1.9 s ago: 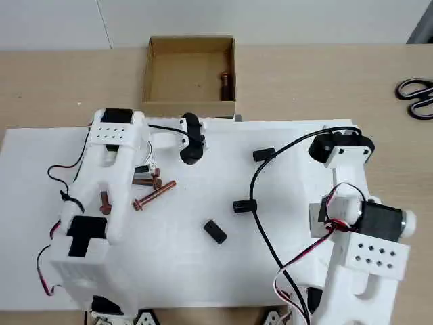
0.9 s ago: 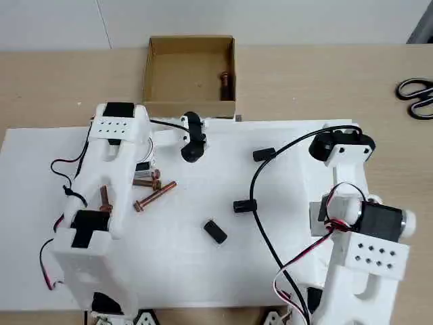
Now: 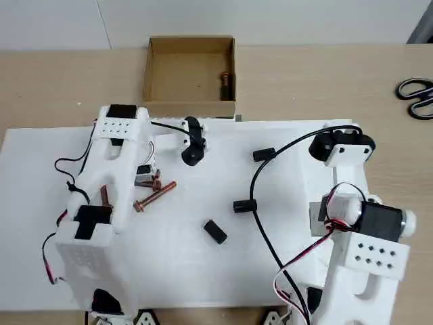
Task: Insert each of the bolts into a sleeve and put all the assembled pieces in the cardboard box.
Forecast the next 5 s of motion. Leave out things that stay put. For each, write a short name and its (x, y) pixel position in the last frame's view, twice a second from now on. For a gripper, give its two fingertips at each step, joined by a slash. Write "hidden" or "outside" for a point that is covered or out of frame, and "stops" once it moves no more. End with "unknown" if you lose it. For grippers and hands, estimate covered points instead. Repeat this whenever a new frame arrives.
copper bolt: (138, 173) (139, 171) (142, 154) (145, 150) (151, 168) (156, 185) (167, 193) (174, 195) (176, 197) (178, 199) (181, 201)
left gripper: (142, 169)/(142, 179) (143, 167)/(143, 177) (144, 149)/(147, 158) (144, 145)/(151, 151) (143, 161)/(153, 162) (142, 177)/(156, 173) (151, 184)/(165, 180) (159, 187)/(174, 182) (162, 189)/(177, 184) (165, 190)/(180, 187) (168, 192)/(183, 189)
right gripper: (321, 213)/(334, 215) (321, 213)/(334, 215) (322, 211)/(336, 213) (308, 211)/(322, 210) (270, 213)/(284, 208) (232, 215)/(246, 206) (208, 220)/(222, 210) (197, 222)/(211, 213) (194, 226)/(207, 216) stops

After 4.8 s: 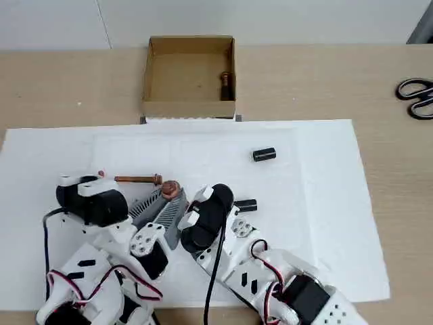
copper bolt: (180, 200) (183, 201) (187, 203) (193, 209) (199, 217) (203, 224) (208, 225) (221, 217) (237, 193) (233, 132) (230, 83)
black sleeve: hidden hidden (203, 218) (202, 221) hidden hidden hidden hidden hidden hidden (228, 81)
left gripper: (167, 192)/(183, 188) (169, 192)/(184, 189) (172, 195)/(187, 191) (179, 201)/(194, 199) (185, 209)/(199, 211) (189, 212)/(202, 222) (183, 204)/(202, 220) (160, 192)/(180, 201) (130, 182)/(138, 183) (132, 184)/(139, 186) (133, 186)/(140, 188)
right gripper: (191, 230)/(204, 221) (195, 227)/(208, 217) (197, 226)/(211, 216) (197, 229)/(211, 219) (199, 231)/(212, 221) (200, 232)/(214, 222) (202, 231)/(216, 221) (213, 224)/(226, 214) (229, 198)/(243, 189) (226, 135)/(240, 128) (222, 82)/(234, 77)

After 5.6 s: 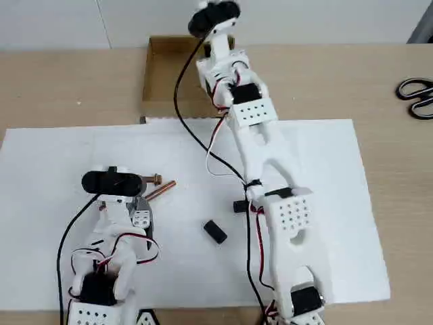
left gripper: (133, 186)/(140, 188) (133, 186)/(140, 188) (133, 186)/(140, 188) (128, 187)/(135, 188) (111, 188)/(118, 189) (91, 191)/(98, 190) (86, 193)/(93, 192) stops
right gripper: (208, 71)/(221, 67) (207, 72)/(222, 68) (207, 78)/(226, 74) (211, 114)/(233, 109) (212, 176)/(233, 167) (204, 218)/(223, 204) (204, 234)/(221, 219) (203, 236)/(219, 223) (203, 237)/(217, 226) (204, 236)/(216, 227) (208, 231)/(220, 222)

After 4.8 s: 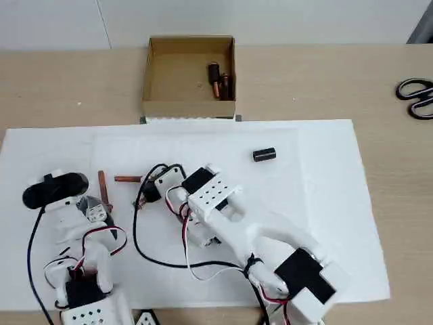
black sleeve: (211, 232) (220, 221) (229, 209) hidden (297, 207) (304, 209) (311, 213) (310, 218) stops
copper bolt: (104, 193) (104, 193) (104, 193) (104, 193) (104, 193) (104, 193) hidden hidden (104, 193) (105, 190) (106, 184)
left gripper: (81, 194)/(89, 193) (87, 192)/(94, 191) (92, 190)/(99, 190) (103, 182)/(111, 182) (94, 148)/(102, 148) (114, 148)/(121, 156) (124, 161)/(127, 177) (129, 169)/(130, 187) (134, 171)/(134, 189) (141, 174)/(141, 186) (142, 170)/(142, 179)
right gripper: (204, 236)/(216, 226) (213, 223)/(226, 215) (222, 211)/(235, 203) (274, 197)/(287, 194) (289, 203)/(303, 202) (298, 208)/(311, 207) (304, 211)/(317, 211) (303, 215)/(317, 215) stops

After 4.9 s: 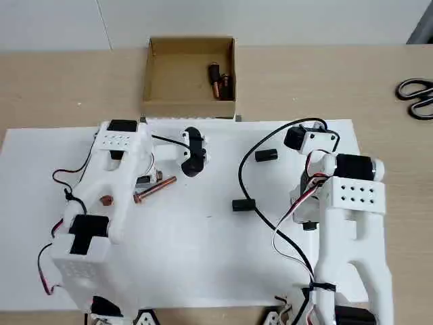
copper bolt: (139, 175) (139, 167) (138, 142) (144, 155) (151, 161) (153, 166) (149, 174) (160, 178) (181, 181) (190, 185) (193, 191)
black sleeve: (310, 218) (310, 218) hidden (306, 199) hidden hidden hidden hidden hidden hidden hidden
left gripper: (143, 171)/(143, 181) (141, 162)/(141, 172) (141, 137)/(145, 145) (142, 143)/(150, 145) (143, 147)/(152, 145) (142, 153)/(151, 148) (138, 163)/(148, 157) (149, 168)/(159, 162) (171, 170)/(182, 165) (181, 173)/(193, 169) (184, 179)/(196, 175)
right gripper: (303, 215)/(317, 215) (303, 215)/(317, 215) (300, 202)/(314, 202) (300, 204)/(314, 203) (270, 213)/(284, 208) (236, 225)/(249, 215) (226, 232)/(240, 222) (212, 231)/(225, 222) (203, 231)/(217, 221) (202, 227)/(216, 218) (202, 226)/(216, 217)

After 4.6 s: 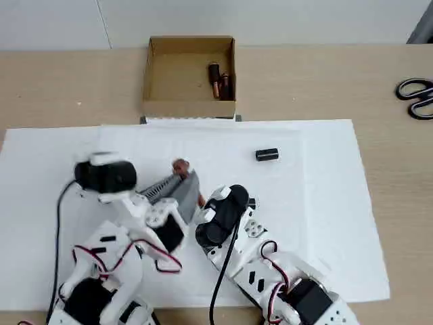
copper bolt: (191, 186) (194, 192) (196, 197) (199, 204) (201, 211) (204, 214) (208, 215) (215, 216) (215, 217) hidden (268, 150)
left gripper: (183, 174)/(194, 170) (184, 180)/(196, 177) (186, 186)/(199, 183) (188, 194)/(202, 191) (188, 203)/(202, 202) (191, 205)/(205, 207) (190, 204)/(208, 214) (170, 193)/(189, 206) (133, 175)/(143, 176) (130, 182)/(139, 183) (130, 183)/(138, 185)
right gripper: (202, 226)/(216, 217) (202, 226)/(216, 217) (202, 226)/(216, 217) (202, 226)/(216, 216) (201, 224)/(215, 214) (201, 223)/(214, 213) (204, 223)/(217, 213) (208, 222)/(221, 212) (215, 218)/(228, 209) (250, 198)/(264, 191) (258, 158)/(272, 153)

